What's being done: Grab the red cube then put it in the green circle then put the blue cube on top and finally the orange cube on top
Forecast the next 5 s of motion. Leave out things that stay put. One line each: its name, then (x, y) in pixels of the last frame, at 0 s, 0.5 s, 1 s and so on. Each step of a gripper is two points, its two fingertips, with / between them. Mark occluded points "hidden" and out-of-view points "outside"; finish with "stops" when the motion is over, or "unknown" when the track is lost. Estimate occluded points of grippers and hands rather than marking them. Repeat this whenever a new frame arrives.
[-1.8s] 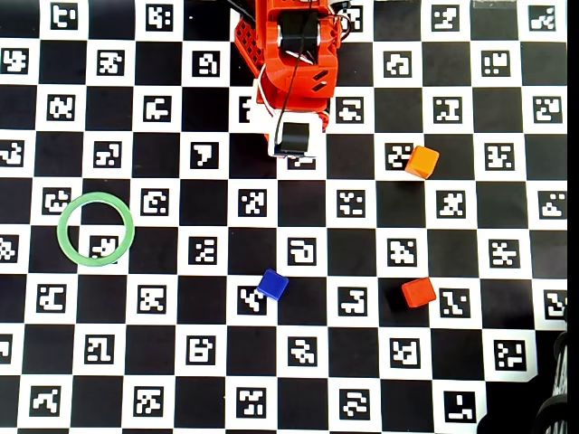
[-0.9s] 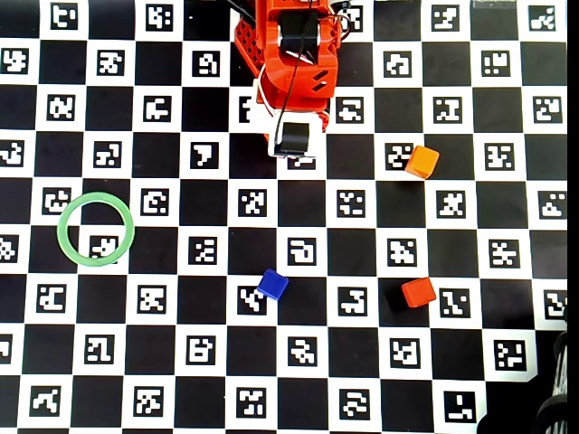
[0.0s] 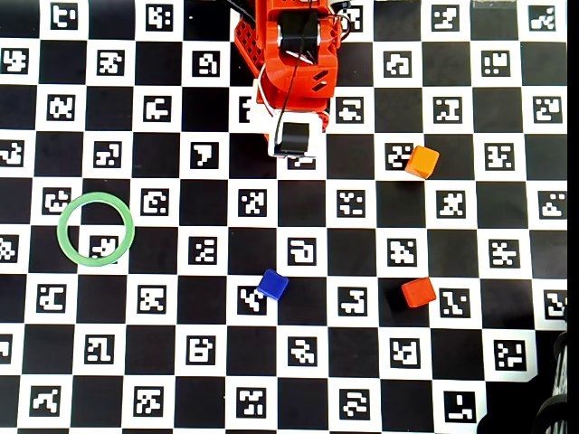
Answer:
red robot gripper: (291, 125)/(300, 125) (291, 125)/(300, 125) (291, 125)/(300, 125) (291, 125)/(300, 125) (291, 125)/(300, 125) (291, 125)/(300, 125) (292, 126)/(300, 125) (299, 141)/(298, 135) (333, 153)/(325, 141) (382, 191)/(372, 160) (407, 248)/(403, 194)

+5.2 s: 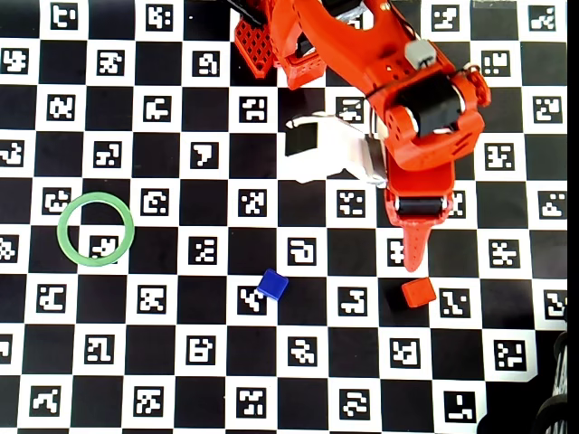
red robot gripper: (412, 270)/(411, 208) (421, 293)/(421, 234) (427, 318)/(425, 259) (422, 329)/(421, 271) (421, 332)/(419, 274) (426, 338)/(420, 278) (433, 339)/(419, 278) (441, 336)/(417, 279) (436, 324)/(416, 280) (427, 309)/(415, 282) (425, 303)/(415, 278)

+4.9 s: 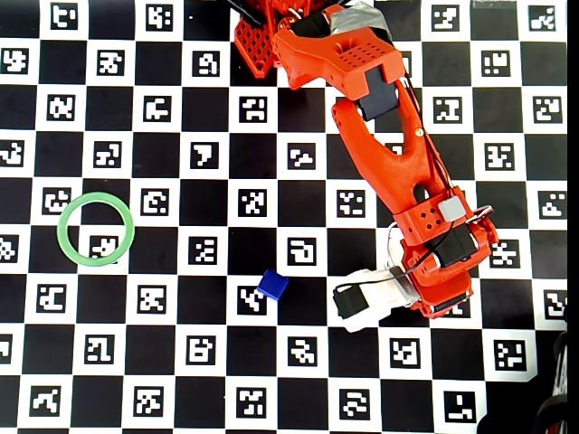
red robot gripper: (425, 307)/(415, 282) (425, 287)/(415, 262) (356, 272)/(349, 244) (213, 234)/(213, 207) (116, 217)/(119, 190) (90, 230)/(94, 203) (88, 238)/(92, 212) (88, 241)/(92, 216) stops

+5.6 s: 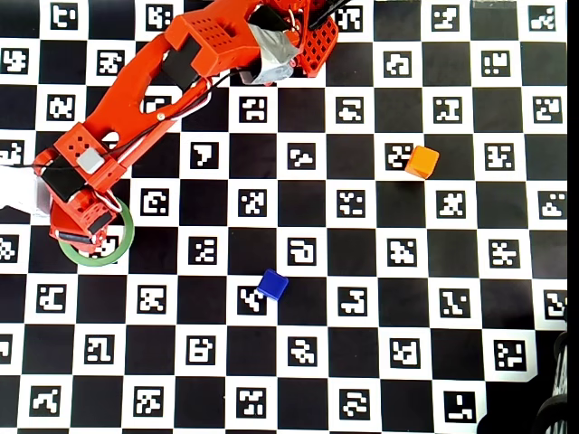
red robot gripper: (92, 241)/(97, 215) (92, 241)/(97, 215) (88, 256)/(97, 215) (88, 260)/(97, 214) (88, 264)/(98, 213) (86, 267)/(97, 212) (82, 268)/(95, 211) (91, 261)/(99, 203) (99, 260)/(105, 199) (145, 271)/(151, 208) (220, 284)/(224, 222)

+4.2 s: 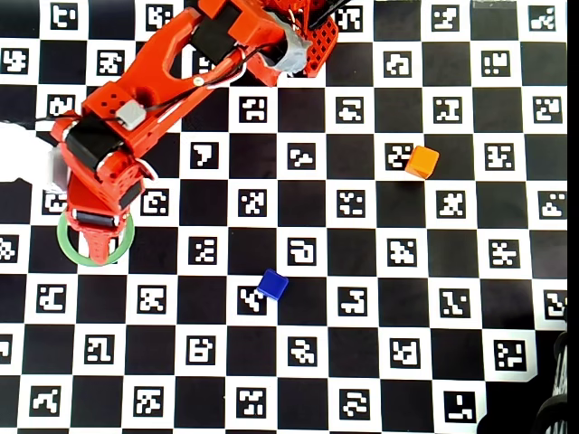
red robot gripper: (100, 263)/(107, 200) (175, 276)/(180, 213) (251, 290)/(254, 227) (296, 303)/(296, 241) (289, 317)/(288, 256) (277, 329)/(279, 268) (274, 335)/(277, 271) (265, 332)/(276, 271) (256, 331)/(277, 270) (249, 331)/(278, 271) (252, 323)/(279, 271)

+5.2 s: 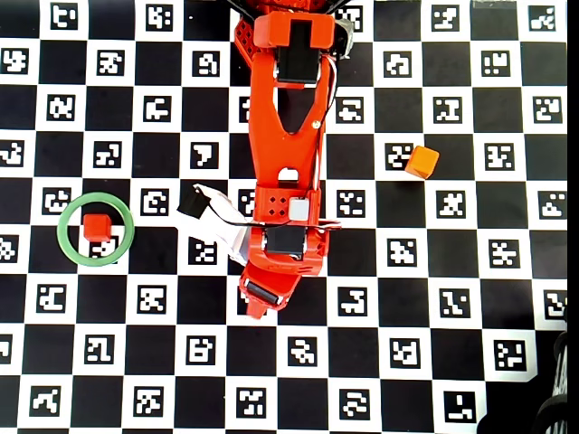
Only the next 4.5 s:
red robot gripper: (256, 316)/(279, 271) (262, 305)/(278, 272) (262, 297)/(274, 270) (259, 279)/(269, 252) (228, 256)/(236, 228) (159, 233)/(163, 206) (117, 217)/(119, 190) (90, 230)/(93, 202) (92, 234)/(96, 207) (93, 238)/(99, 210)

